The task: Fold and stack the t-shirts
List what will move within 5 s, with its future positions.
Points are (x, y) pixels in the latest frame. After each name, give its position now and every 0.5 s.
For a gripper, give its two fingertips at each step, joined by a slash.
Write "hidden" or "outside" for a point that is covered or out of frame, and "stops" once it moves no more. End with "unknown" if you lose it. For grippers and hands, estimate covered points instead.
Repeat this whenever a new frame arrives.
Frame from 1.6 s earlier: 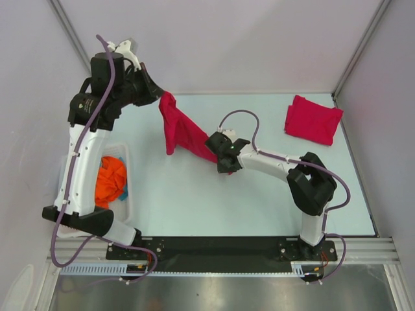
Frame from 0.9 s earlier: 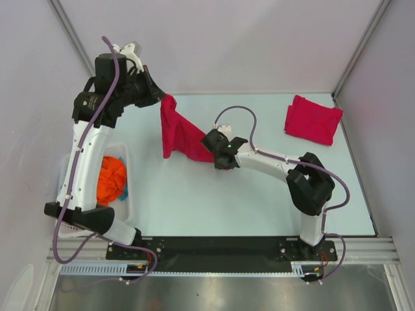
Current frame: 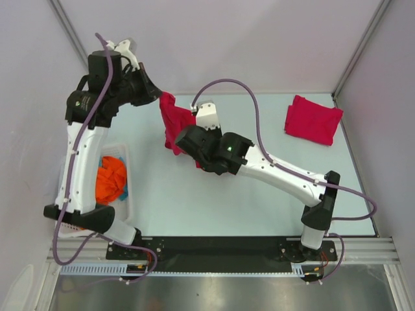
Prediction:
red t-shirt: (184, 131) (171, 165) (196, 151) (219, 118) (225, 104) (228, 106) (212, 123) (195, 139) (184, 149) (184, 144) (183, 140)
robot's left gripper: (161, 92)/(161, 92) (122, 109)/(122, 109) (143, 94)/(143, 94) (176, 77)/(176, 77) (156, 50)/(156, 50) (140, 58)/(140, 58) (139, 65)/(139, 65) (96, 94)/(96, 94) (98, 96)/(98, 96) (148, 72)/(148, 72) (101, 73)/(101, 73)
robot's right gripper: (212, 140)/(212, 140) (206, 145)/(206, 145) (263, 108)/(263, 108) (284, 76)/(284, 76) (292, 59)/(292, 59) (302, 49)/(302, 49) (296, 57)/(296, 57) (276, 84)/(276, 84) (272, 81)/(272, 81) (288, 73)/(288, 73) (277, 77)/(277, 77)

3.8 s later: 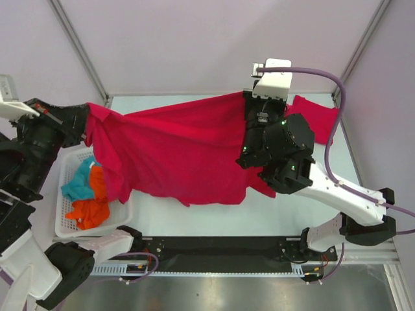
red t-shirt: (184, 150) (184, 146) (183, 141) (183, 137) (198, 140) (207, 123) (213, 99) (215, 94) (202, 116) (200, 152) (206, 153)
robot's left gripper: (89, 102)/(89, 102) (143, 72)/(143, 72) (119, 65)/(119, 65) (84, 95)/(84, 95) (123, 80)/(123, 80) (151, 60)/(151, 60) (149, 43)/(149, 43) (143, 42)/(143, 42) (100, 86)/(100, 86) (112, 92)/(112, 92) (146, 88)/(146, 88)
robot's right gripper: (267, 88)/(267, 88) (285, 73)/(285, 73) (282, 74)/(282, 74) (274, 77)/(274, 77) (285, 77)/(285, 77) (289, 70)/(289, 70) (298, 57)/(298, 57) (301, 61)/(301, 61) (300, 82)/(300, 82) (289, 87)/(289, 87) (283, 88)/(283, 88)

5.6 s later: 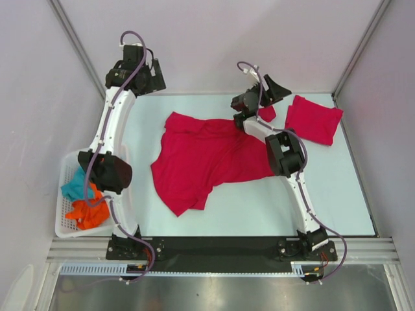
robot's left gripper: (138, 93)/(161, 87) (134, 105)/(158, 98) (133, 134)/(157, 129) (129, 136)/(153, 131) (128, 130)/(152, 124) (128, 128)/(152, 122) (128, 125)/(152, 119) (127, 124)/(152, 118) (129, 121)/(154, 115) stops
robot's right gripper: (282, 98)/(290, 92) (266, 97)/(274, 90) (221, 120)/(228, 118) (271, 97)/(274, 97) (250, 90)/(250, 90) (269, 64)/(270, 64) (287, 49)/(288, 50) (258, 81)/(260, 81) (236, 144)/(238, 143) (290, 154)/(291, 153) (269, 75)/(274, 75)

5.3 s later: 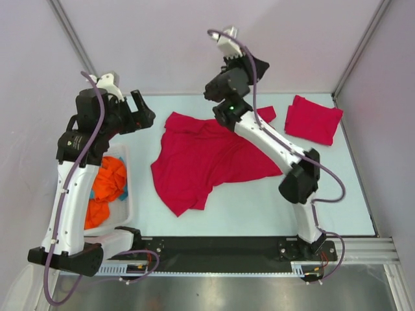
robot's left gripper: (129, 119)/(153, 114) (129, 118)/(153, 113) (129, 118)/(153, 113) (129, 120)/(153, 115) (131, 120)/(155, 115) (131, 117)/(156, 112) (124, 109)/(150, 104) (122, 114)/(148, 108) (126, 112)/(152, 106) (150, 138)/(171, 132) (155, 160)/(175, 155)
robot's right gripper: (266, 64)/(269, 64) (288, 117)/(289, 117) (298, 99)/(299, 98) (279, 81)/(279, 81) (286, 70)/(286, 70) (279, 16)/(282, 17) outside (292, 50)/(295, 50) (280, 88)/(282, 89) (279, 137)/(283, 138) (283, 169)/(289, 171)

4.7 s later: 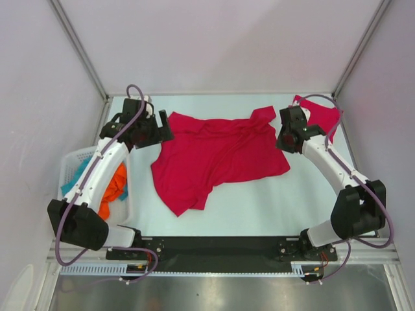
robot's left gripper: (153, 143)/(173, 138) (159, 169)/(180, 165) (166, 182)/(186, 180) (169, 197)/(189, 196) (170, 201)/(190, 200) (171, 204)/(192, 203) (172, 205)/(192, 205) (172, 203)/(193, 203) (173, 203)/(193, 203) (173, 203)/(194, 203) (177, 209)/(196, 210)
robot's right gripper: (280, 147)/(284, 148) (283, 172)/(289, 174) (279, 173)/(285, 175) (275, 170)/(282, 172) (274, 165)/(281, 167) (277, 172)/(284, 174) (277, 174)/(284, 176) (277, 166)/(284, 168) stops

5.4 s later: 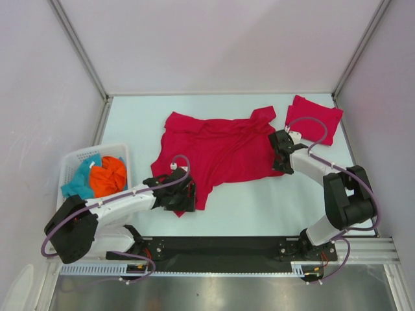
red t-shirt: (213, 154) (213, 154) (213, 154) (213, 154) (213, 154) (213, 154) (213, 154) (213, 154) (214, 154) (216, 153) (220, 150)
robot's left gripper: (179, 209)/(194, 210) (185, 210)/(194, 211) (186, 210)/(192, 211) (191, 194)/(196, 195) (184, 204)/(189, 204) (182, 208)/(188, 208) (183, 210)/(187, 211) (186, 210)/(186, 210) (189, 206)/(189, 206) (189, 193)/(189, 193) (176, 174)/(176, 174)
robot's right gripper: (280, 169)/(286, 171) (284, 172)/(284, 172) (284, 171)/(286, 172) (279, 173)/(285, 174) (278, 172)/(284, 173) (277, 171)/(284, 172) (277, 171)/(283, 172) (280, 171)/(280, 171) (278, 167)/(278, 167) (283, 163)/(283, 163) (295, 150)/(295, 150)

